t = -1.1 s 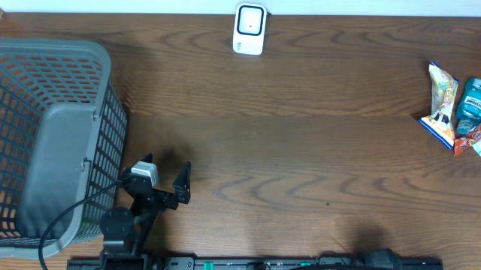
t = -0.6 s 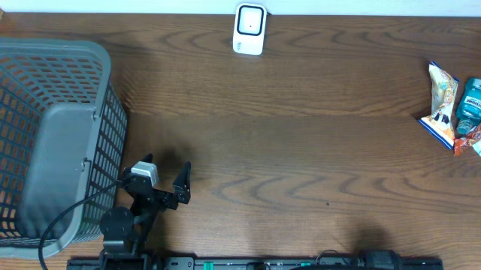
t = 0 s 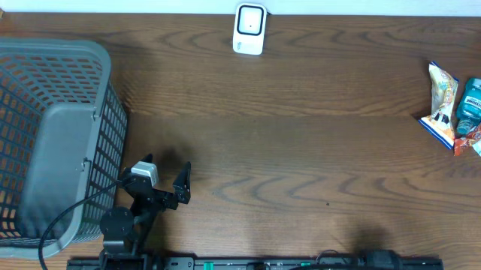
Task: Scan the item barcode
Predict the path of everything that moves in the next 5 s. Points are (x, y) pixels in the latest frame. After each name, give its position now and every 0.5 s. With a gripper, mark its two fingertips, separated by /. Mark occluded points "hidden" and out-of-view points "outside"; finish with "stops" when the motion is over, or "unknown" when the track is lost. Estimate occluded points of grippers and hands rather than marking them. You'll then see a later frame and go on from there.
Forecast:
robot's left gripper: (151, 156)/(187, 164) (151, 156)/(187, 163) (151, 156)/(187, 164) (151, 156)/(187, 164) (151, 156)/(187, 164) (151, 156)/(187, 164) (151, 156)/(187, 164) (148, 156)/(185, 162) (120, 156)/(160, 153) (116, 157)/(156, 153) (115, 157)/(155, 153)
robot's right gripper: outside (464, 172)/(475, 203) (436, 158)/(427, 181) (414, 151)/(423, 175) (376, 149)/(416, 160) stops

